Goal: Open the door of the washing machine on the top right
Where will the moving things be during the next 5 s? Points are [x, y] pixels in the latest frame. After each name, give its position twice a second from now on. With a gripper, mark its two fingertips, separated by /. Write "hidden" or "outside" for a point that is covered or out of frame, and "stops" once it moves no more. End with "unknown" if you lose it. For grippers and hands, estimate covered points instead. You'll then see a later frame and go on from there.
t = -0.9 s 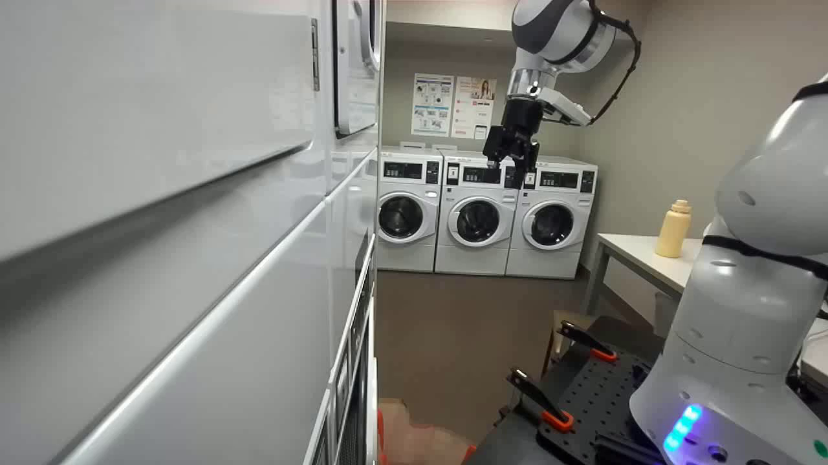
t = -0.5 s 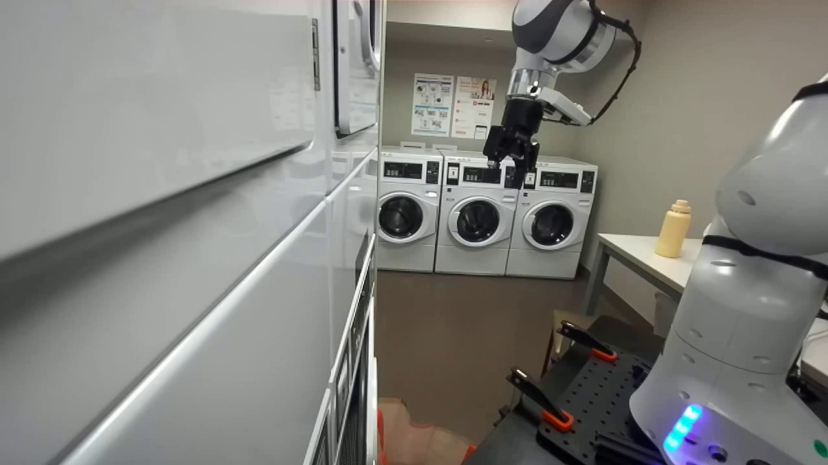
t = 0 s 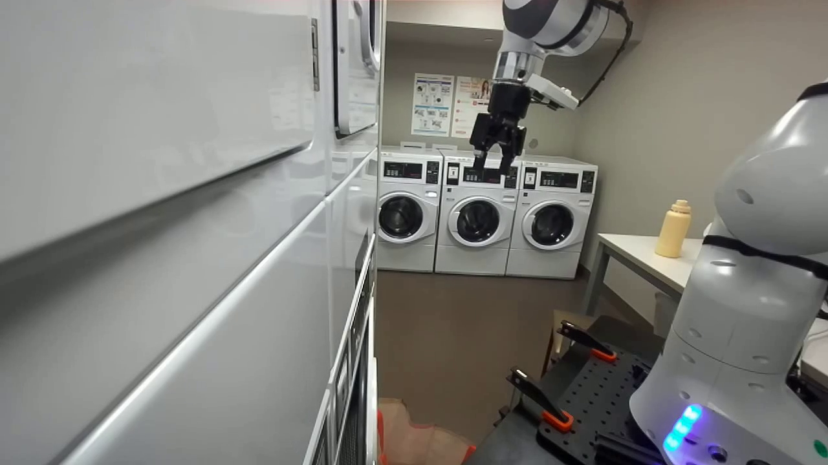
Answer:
gripper: [501, 175]/[478, 171] [483, 120]/[457, 126] [483, 86]/[453, 94] [481, 86]/[452, 93] [469, 67]/[440, 75] [427, 43]/[397, 56] [390, 11]/[356, 21] outside outside/[347, 2] [382, 11]/[344, 27] [379, 19]/[340, 36]

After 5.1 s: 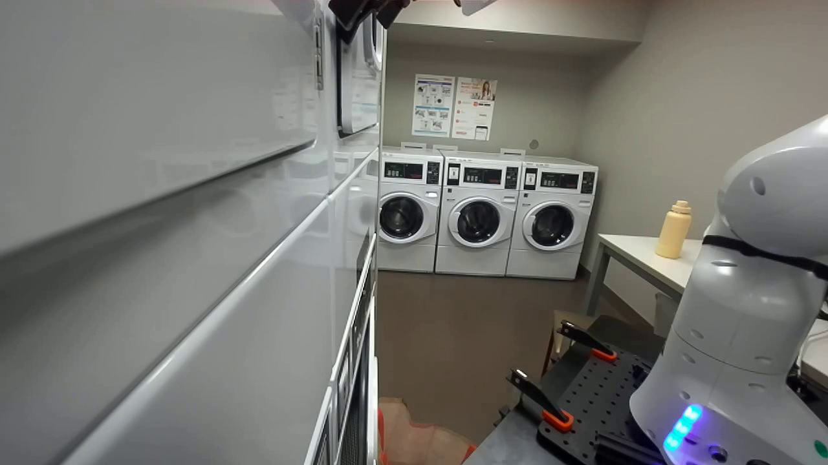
white washing machine door: [358, 62] [363, 62] [393, 66] [429, 66] [470, 64] [495, 63] [498, 63] [495, 63] [492, 63] [490, 63] [497, 63]
gripper: [378, 20]/[339, 37] [382, 24]/[343, 43] [426, 22]/[388, 47] outside/[492, 14] outside outside outside outside outside outside outside

